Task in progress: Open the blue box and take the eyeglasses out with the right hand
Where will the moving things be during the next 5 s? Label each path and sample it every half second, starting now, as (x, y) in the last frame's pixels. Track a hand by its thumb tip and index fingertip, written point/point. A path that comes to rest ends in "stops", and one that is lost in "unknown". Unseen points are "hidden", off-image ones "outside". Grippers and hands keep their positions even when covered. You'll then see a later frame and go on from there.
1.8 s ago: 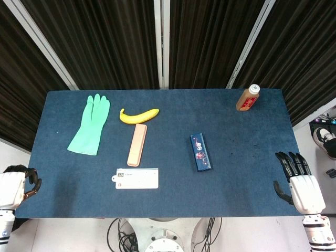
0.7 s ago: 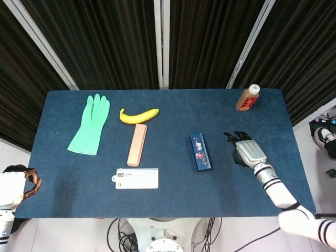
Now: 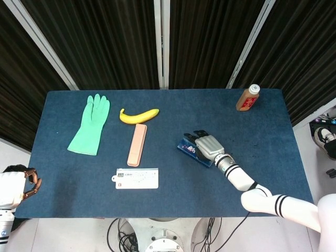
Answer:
blue glasses box: (195, 153) (193, 154) (193, 154) (193, 154) (194, 154) (197, 154) (197, 150) (197, 150) (188, 150) (183, 150) (189, 151)
wire-rimmed eyeglasses: hidden hidden hidden hidden hidden (198, 157) (198, 157) (198, 157) (185, 156) (177, 156) hidden
right robot hand: (197, 151)/(184, 134) (190, 159)/(176, 139) (194, 159)/(180, 139) (196, 159)/(183, 141) (196, 155)/(185, 142) (197, 149)/(187, 136) (216, 149)/(204, 125) (214, 150)/(202, 132) (195, 165)/(180, 148) (177, 171)/(162, 156) (176, 159)/(161, 145)

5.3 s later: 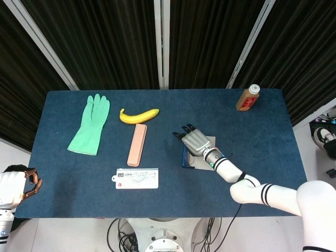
blue glasses box: (200, 153) (204, 159) (198, 158) (189, 154) (190, 156) (191, 157) (192, 157) (193, 157) (191, 154) (188, 151) (190, 147)
wire-rimmed eyeglasses: (192, 152) (199, 153) (193, 150) (184, 146) (188, 147) (190, 150) (190, 150) (191, 150) (189, 146) stops
right robot hand: (187, 149)/(173, 133) (200, 153)/(186, 132) (190, 150)/(176, 128) (183, 146)/(170, 125) (190, 146)/(178, 126) (191, 146)/(182, 130) (190, 146)/(183, 134) (191, 146)/(184, 134) (188, 142)/(183, 131) (186, 141)/(180, 129) (188, 139)/(183, 126)

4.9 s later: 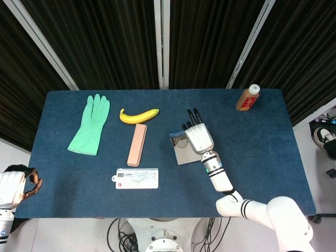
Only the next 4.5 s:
wire-rimmed eyeglasses: (188, 141) (188, 161) (188, 161) (188, 161) (186, 164) (185, 165) (186, 165) (179, 169) (162, 184) (163, 182)
right robot hand: (188, 139)/(183, 125) (189, 139)/(183, 127) (188, 144)/(177, 119) (191, 162)/(185, 151) (190, 166)/(183, 157) (188, 165)/(184, 160) (187, 164)/(184, 161) (179, 167)/(176, 163) (160, 182)/(155, 176) (185, 167)/(170, 149)

